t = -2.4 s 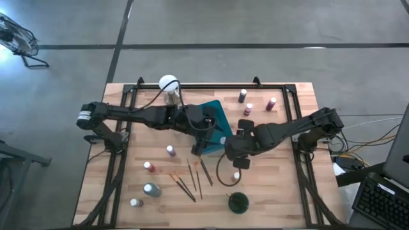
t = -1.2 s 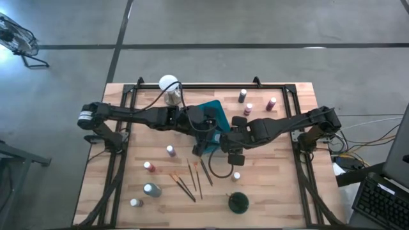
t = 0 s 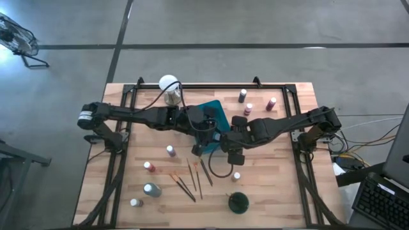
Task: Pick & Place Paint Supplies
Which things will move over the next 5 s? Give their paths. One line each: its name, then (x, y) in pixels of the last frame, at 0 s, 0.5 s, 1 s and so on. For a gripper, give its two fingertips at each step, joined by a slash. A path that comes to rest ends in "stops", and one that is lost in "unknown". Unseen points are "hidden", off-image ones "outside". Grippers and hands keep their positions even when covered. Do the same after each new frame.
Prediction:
green paint bottle: (226, 139) (226, 136) (227, 134) (227, 135) (224, 132) (213, 111) (206, 105) (209, 105) (210, 106) (203, 108) (196, 111)
robot's left gripper: (223, 136)/(221, 142) (222, 129)/(220, 135) (222, 130)/(220, 136) (224, 131)/(222, 137) (218, 124)/(217, 130) (205, 105)/(204, 110) (200, 96)/(200, 102) (205, 97)/(205, 102) (207, 98)/(207, 102) (199, 98)/(199, 102) (193, 102)/(193, 107)
robot's right gripper: (229, 146)/(230, 137) (233, 141)/(235, 132) (230, 142)/(232, 133) (227, 143)/(229, 132) (229, 145)/(232, 132) (236, 138)/(241, 126) (247, 132)/(253, 121) (256, 131)/(262, 122) (262, 130)/(268, 120) stops

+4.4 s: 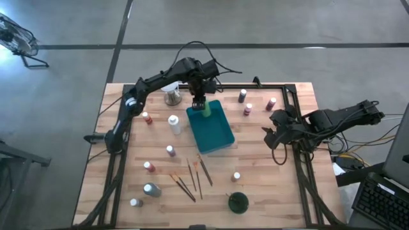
green paint bottle: (205, 107) (196, 111) (194, 112) stops
robot's left gripper: (201, 98)/(201, 103) (194, 101)/(195, 106) (192, 102)/(192, 107) (190, 105)/(190, 110) (190, 105)/(190, 111) (190, 104)/(190, 112) (189, 99)/(189, 110) (181, 88)/(185, 100) (182, 87)/(185, 102) (174, 105)/(175, 120) (179, 122)/(176, 137)

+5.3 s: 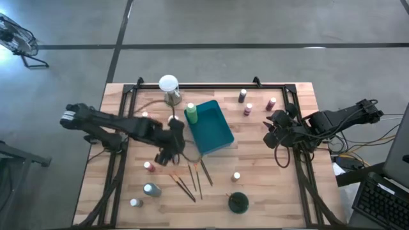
robot's left gripper: (183, 141)/(177, 154) (177, 157)/(170, 169) (178, 160)/(172, 173) (177, 159)/(172, 173) (166, 165)/(164, 181) (151, 177)/(150, 193) (148, 181)/(148, 197) (149, 181)/(149, 196) (150, 182)/(150, 195) (151, 183)/(151, 194) (153, 181)/(153, 192)

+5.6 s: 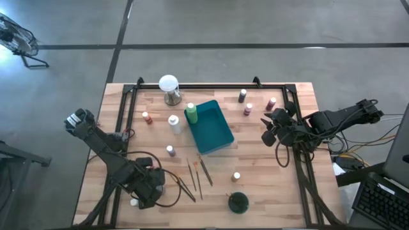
large gray paint bottle: (157, 190) (158, 189) (158, 188) (158, 186) (157, 183) (159, 176) (165, 165) (172, 153) (185, 139) (199, 136) (204, 135)
robot's left gripper: (153, 182)/(154, 192) (153, 181)/(154, 194) (154, 179)/(155, 192) (153, 178)/(154, 188) (152, 179)/(152, 185) (152, 170)/(153, 177) (159, 158)/(159, 164) (167, 143)/(167, 150) (179, 131)/(179, 137) (195, 128)/(193, 134) (200, 127)/(198, 133)
robot's right gripper: (261, 119)/(264, 115) (261, 119)/(264, 115) (262, 118)/(263, 116) (262, 118)/(263, 116) (261, 119)/(264, 115) (258, 119)/(261, 115) (244, 134)/(246, 128) (232, 144)/(233, 134) (210, 149)/(211, 137) (205, 147)/(207, 133) (203, 140)/(205, 128)

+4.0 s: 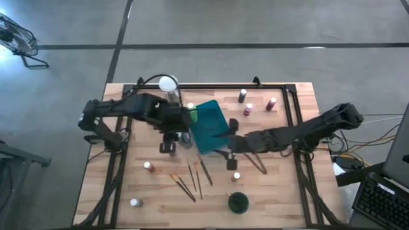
large gray paint bottle: (185, 139) (199, 136) (204, 135) (204, 135) (204, 122) (204, 117) (204, 114) (205, 114) (204, 131) (204, 146) (203, 146)
robot's left gripper: (179, 131)/(179, 137) (195, 128)/(193, 134) (200, 127)/(198, 133) (200, 127)/(198, 133) (200, 115)/(199, 121) (201, 101)/(201, 106) (205, 99)/(205, 104) (204, 108)/(203, 113) (201, 124)/(199, 130) (200, 137)/(197, 143) (200, 138)/(198, 144)
robot's right gripper: (210, 149)/(211, 137) (205, 147)/(207, 133) (203, 140)/(205, 128) (204, 142)/(205, 129) (231, 135)/(234, 123) (243, 128)/(246, 118) (243, 125)/(247, 115) (240, 126)/(243, 116) (231, 134)/(232, 124) (216, 152)/(214, 140) (208, 154)/(205, 141)

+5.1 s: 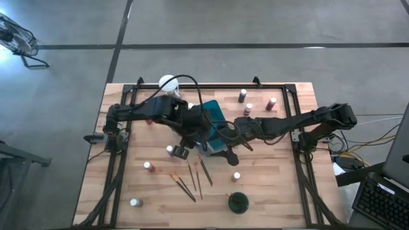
large gray paint bottle: (203, 146) (189, 161) (175, 175) (168, 184) (167, 190) (165, 195) (166, 191) (166, 188) stops
robot's left gripper: (200, 138)/(197, 144) (183, 160)/(181, 167) (174, 164)/(173, 170) (163, 180)/(162, 187) (163, 191)/(163, 197) (161, 191)/(161, 197) (165, 186)/(164, 193) (162, 182)/(162, 188) (163, 181)/(163, 188) (161, 182)/(161, 192) (148, 171)/(150, 181)
robot's right gripper: (210, 155)/(207, 142) (228, 143)/(228, 132) (230, 138)/(231, 129) (230, 132)/(233, 122) stops

